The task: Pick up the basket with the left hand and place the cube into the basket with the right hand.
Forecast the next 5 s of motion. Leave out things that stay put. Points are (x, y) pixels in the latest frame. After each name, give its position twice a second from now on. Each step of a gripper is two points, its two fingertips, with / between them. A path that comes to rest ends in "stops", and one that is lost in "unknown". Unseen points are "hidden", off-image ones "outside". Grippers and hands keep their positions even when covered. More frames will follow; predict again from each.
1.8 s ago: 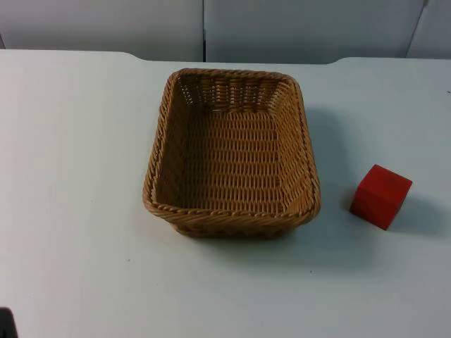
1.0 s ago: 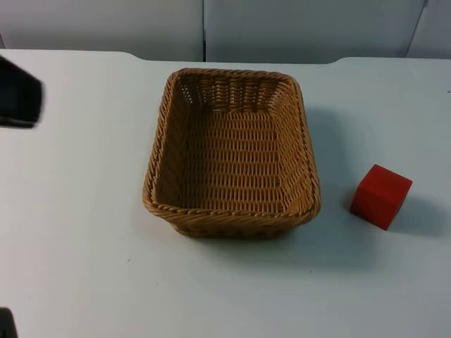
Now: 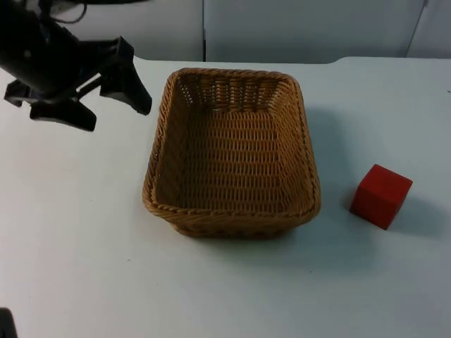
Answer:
brown wicker basket: (232, 154) (232, 154) (238, 157) (187, 99) (195, 101) (195, 99) (188, 84) (180, 71) (175, 64) stops
left gripper: (146, 108)/(92, 124) (203, 142)/(152, 151) (185, 134)/(172, 133) (134, 74)/(119, 72) (142, 76)/(127, 73) (142, 75)/(127, 73) (136, 63)/(120, 61) (128, 51)/(112, 50) (123, 44)/(107, 44) stops
right gripper: outside outside outside outside outside outside outside outside outside (384, 137)/(388, 131) (375, 170)/(383, 157)

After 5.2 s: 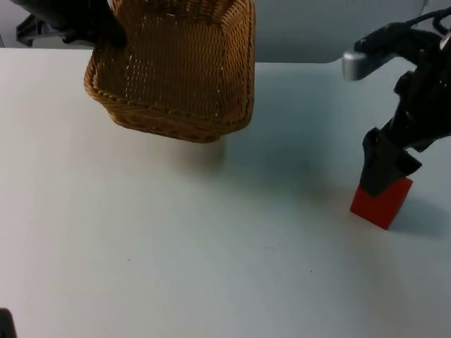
red cube: (381, 196) (381, 196) (382, 200) (380, 180) (346, 123) (269, 69) (207, 32) (203, 68) (200, 80) stops
right gripper: (369, 192)/(381, 174) (363, 231)/(395, 186) (361, 225)/(393, 185) (365, 191)/(390, 164) (331, 134)/(356, 107) (254, 77)/(280, 52) (193, 32)/(219, 8) outside outside outside outside

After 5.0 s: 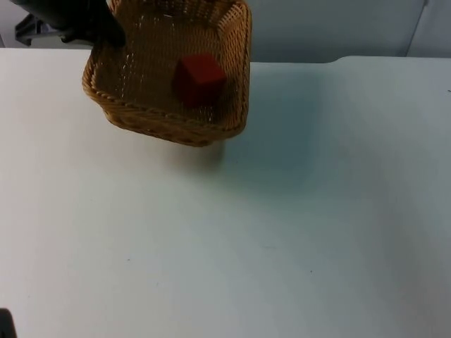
brown wicker basket: (172, 65) (168, 60) (188, 101) (211, 120) (216, 131) (219, 134) stops
red cube: (200, 80) (197, 76) (215, 119) (241, 133) (241, 144) stops
left gripper: (121, 42)/(105, 42) (117, 38)/(102, 38) (137, 82)/(122, 82) (161, 104)/(145, 106) (175, 106)/(144, 121) outside outside outside outside outside outside

